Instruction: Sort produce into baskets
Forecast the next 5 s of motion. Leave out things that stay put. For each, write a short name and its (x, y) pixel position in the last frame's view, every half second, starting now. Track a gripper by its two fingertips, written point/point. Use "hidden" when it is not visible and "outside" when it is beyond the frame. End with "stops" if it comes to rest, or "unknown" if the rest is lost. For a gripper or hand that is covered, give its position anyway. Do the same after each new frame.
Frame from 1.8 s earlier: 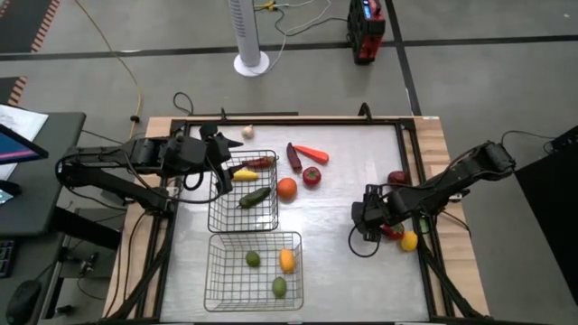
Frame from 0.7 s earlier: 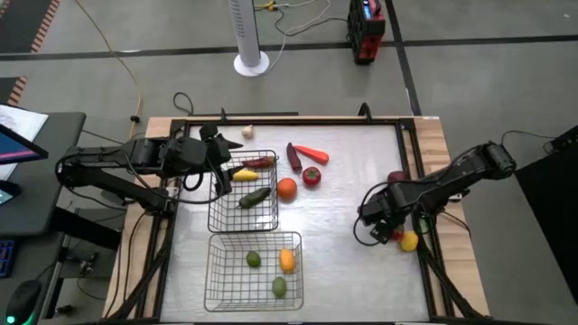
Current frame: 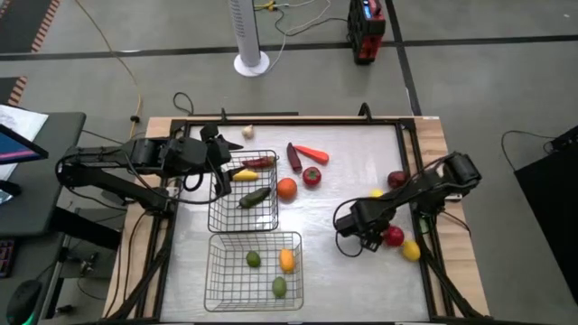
red tomato: (393, 236) (395, 228) (396, 221) (387, 216) (386, 214) (396, 215) (393, 213) stops
robot's right gripper: (383, 235)/(390, 218) (385, 234)/(392, 214) (384, 223)/(394, 203) (369, 207)/(378, 190) (371, 208)/(375, 189) (380, 209)/(382, 192) (369, 203)/(370, 193) (363, 200)/(363, 196) (360, 210)/(362, 192) (346, 210)/(356, 194) (338, 200)/(351, 185)

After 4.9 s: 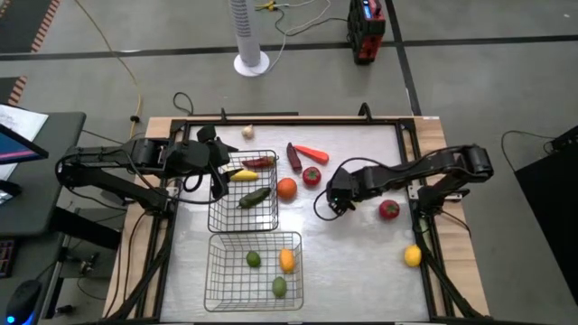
yellow lemon: hidden hidden hidden hidden hidden (304, 222) (286, 246) (274, 259) (264, 269) stops
robot's right gripper: (339, 197)/(353, 184) (338, 207)/(344, 188) (345, 208)/(348, 190) (347, 205)/(350, 193) (329, 207)/(332, 194) (294, 232)/(295, 216) (276, 260)/(274, 243) (277, 262)/(274, 242) (305, 205)/(309, 187) (321, 168)/(329, 150) (318, 162)/(324, 148)

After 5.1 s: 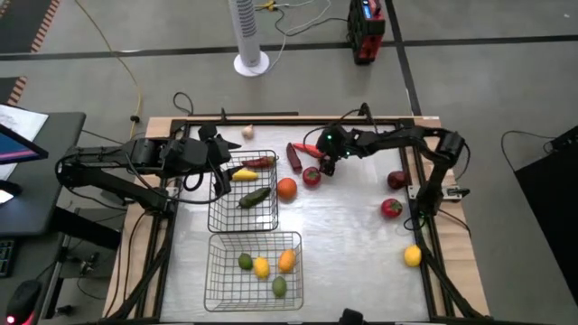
orange carrot: (312, 151) (310, 149) (301, 173) (292, 219) (273, 228) (260, 215) (256, 211) stops
robot's right gripper: (318, 163)/(323, 149) (317, 157)/(320, 149) (315, 166)/(318, 156) (304, 236)/(303, 222) (289, 252)/(287, 237) (262, 210)/(263, 194) (290, 181)/(294, 164) (299, 155)/(307, 143) (286, 157)/(294, 146) (288, 165)/(295, 153) (296, 165)/(299, 158)

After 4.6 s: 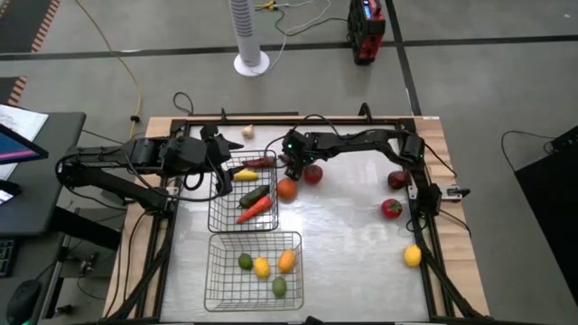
dark red pepper: hidden hidden (261, 180) (253, 197) (241, 220) stops
robot's left gripper: (243, 147)/(248, 164) (243, 147)/(248, 164) (243, 147)/(248, 164) (242, 149)/(247, 166) (242, 149)/(247, 166) (240, 144)/(246, 160) (237, 137)/(245, 153) (234, 133)/(243, 147) (239, 123)/(249, 131) (238, 124)/(247, 131) (217, 103)/(221, 115)
robot's right gripper: (290, 166)/(296, 154) (297, 163)/(301, 156) (272, 173)/(275, 162) (258, 193)/(260, 179) (282, 159)/(284, 146) (294, 156)/(293, 143) (287, 156)/(285, 143) (296, 146)/(296, 133) (291, 155)/(292, 142) stops

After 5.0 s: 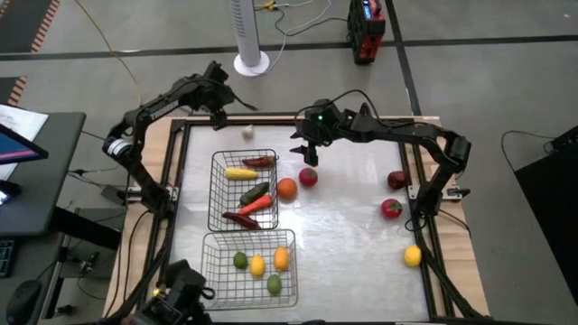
robot's left gripper: (217, 103)/(221, 115) (221, 106)/(226, 117) (233, 116)/(236, 122) (238, 114)/(242, 118) (249, 121)/(254, 125) (255, 142)/(258, 148) (244, 125)/(248, 131) (226, 131)/(231, 135) (202, 138)/(209, 142) (210, 150)/(214, 153) (206, 181)/(208, 184)
robot's right gripper: (290, 151)/(291, 138) (295, 145)/(295, 132) (297, 145)/(297, 132) (299, 135)/(300, 123) (298, 135)/(299, 123) (301, 137)/(302, 126) (299, 138)/(300, 126) (297, 143)/(296, 131) stops

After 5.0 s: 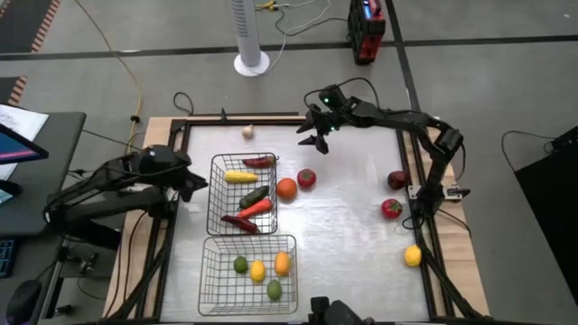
yellow lemon: (257, 271) (257, 271) (257, 271) (257, 271) (257, 271) (257, 271) (257, 271) (261, 271) (267, 272) (274, 272) (282, 272)
red tomato: (306, 178) (306, 177) (307, 176) (308, 172) (310, 166) (320, 170) stops
orange carrot: (256, 209) (256, 209) (262, 208) (279, 206) (286, 203) (293, 203) stops
dark red pepper: (240, 223) (240, 223) (246, 223) (266, 221) (274, 219) (279, 218) stops
round orange: (286, 189) (286, 189) (291, 190) (312, 196) (322, 199) (331, 187) (345, 188) (350, 192) (350, 197) stops
black wire basket: (243, 194) (243, 194) (250, 194) (269, 192) (275, 190) (284, 189) stops
silver wire basket: (248, 274) (248, 274) (248, 274) (248, 274) (248, 274) (248, 274) (248, 274) (252, 275) (258, 275) (266, 275) (275, 274)
yellow corn cob: (240, 177) (240, 177) (245, 177) (261, 176) (266, 175) (278, 172) stops
green pepper: (254, 197) (254, 197) (259, 197) (275, 195) (279, 193) (288, 192) stops
green lime: (240, 265) (240, 265) (240, 265) (240, 265) (240, 265) (240, 265) (240, 265) (244, 264) (251, 264) (259, 263) (267, 262)
green lime: (275, 290) (275, 290) (275, 290) (275, 290) (275, 290) (275, 290) (275, 290) (277, 291) (282, 294) (288, 295) (296, 294)
orange mango: (282, 264) (282, 264) (282, 264) (282, 264) (282, 264) (282, 264) (282, 264) (286, 265) (293, 268) (300, 269) (309, 268)
robot's left gripper: (206, 181)/(208, 184) (194, 190)/(196, 193) (211, 192)/(213, 196) (234, 191)/(236, 195) (245, 179)/(245, 184) (246, 170)/(246, 174) (206, 211)/(207, 215) (193, 246)/(194, 251) (204, 254)/(203, 259) (220, 252)/(219, 257) (216, 288)/(214, 293)
robot's right gripper: (298, 144)/(297, 133) (297, 147)/(295, 134) (301, 141)/(299, 128) (304, 142)/(302, 129) (304, 143)/(302, 130) (305, 146)/(302, 133) (306, 144)/(304, 131) (307, 147)/(306, 135) (307, 142)/(308, 131) (310, 146)/(310, 135) (313, 140)/(314, 130)

